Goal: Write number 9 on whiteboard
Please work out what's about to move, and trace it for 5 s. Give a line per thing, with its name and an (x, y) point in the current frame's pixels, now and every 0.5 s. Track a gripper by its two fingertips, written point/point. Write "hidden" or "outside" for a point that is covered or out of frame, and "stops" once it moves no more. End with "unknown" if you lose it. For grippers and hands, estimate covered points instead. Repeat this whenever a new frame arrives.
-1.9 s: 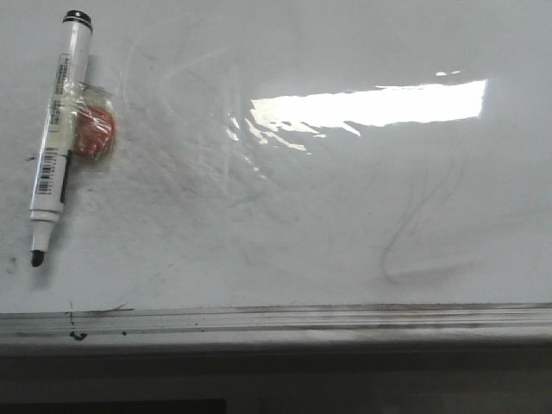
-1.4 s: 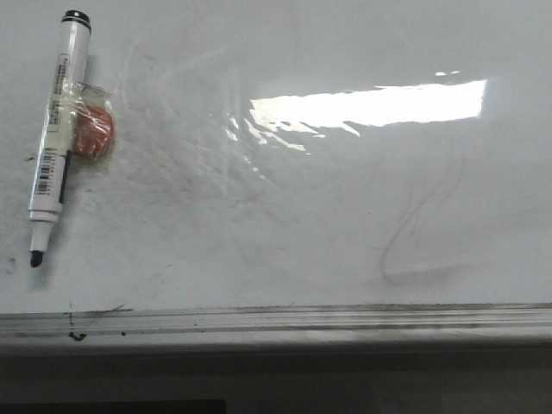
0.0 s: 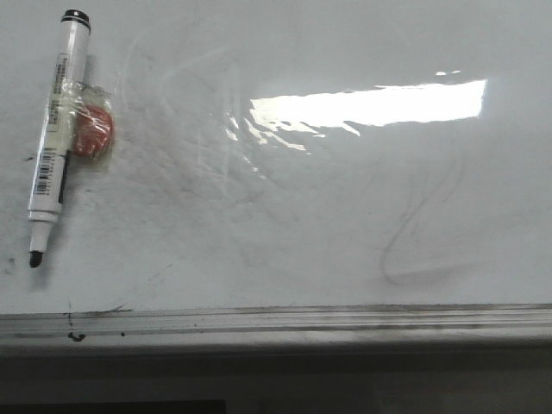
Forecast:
white marker with taped red magnet: (64, 135) (64, 135) (64, 135) (64, 135) (64, 135) (72, 134) (103, 130) (181, 126) (186, 146) (206, 95) (269, 9)
left gripper: outside outside outside outside (44, 135)/(31, 131) (72, 188)/(59, 179) (97, 211)/(82, 193) (146, 237)/(127, 191) (149, 238)/(132, 190) (115, 180)/(97, 135) (65, 95)/(45, 53)
right gripper: outside outside outside outside outside outside outside (424, 57)/(476, 58) (202, 68)/(270, 63) (200, 102)/(246, 91) outside

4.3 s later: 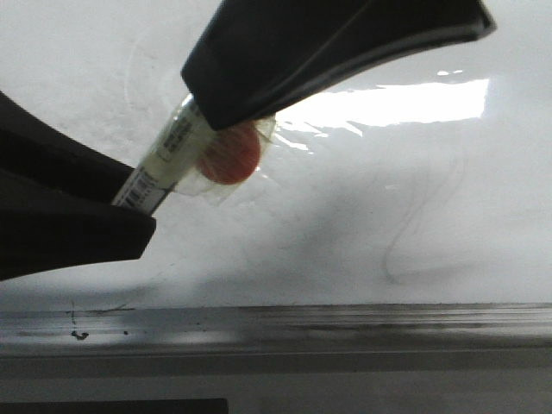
white marker with taped red magnet: (184, 148) (240, 16) (312, 0) (309, 0) (273, 31) (225, 61) (185, 78) (185, 79) (121, 76) (75, 100) (57, 110)
left gripper: (148, 237)/(131, 190) (65, 95)/(45, 53) outside outside outside (135, 117)/(114, 82) (174, 119)/(155, 88) (173, 119)/(156, 91) (116, 97)/(102, 89) (78, 116)/(64, 109) (55, 103)/(36, 110)
right gripper: (200, 102)/(246, 91) outside outside outside outside (246, 8)/(289, 17) (200, 13)/(251, 25) (195, 5)/(248, 17) outside outside outside

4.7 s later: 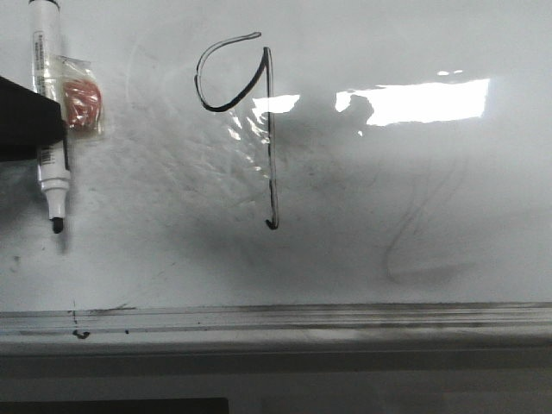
left gripper: (62, 123)/(49, 117) (50, 90)/(27, 105) (38, 56)/(4, 92) outside outside outside outside outside outside outside outside

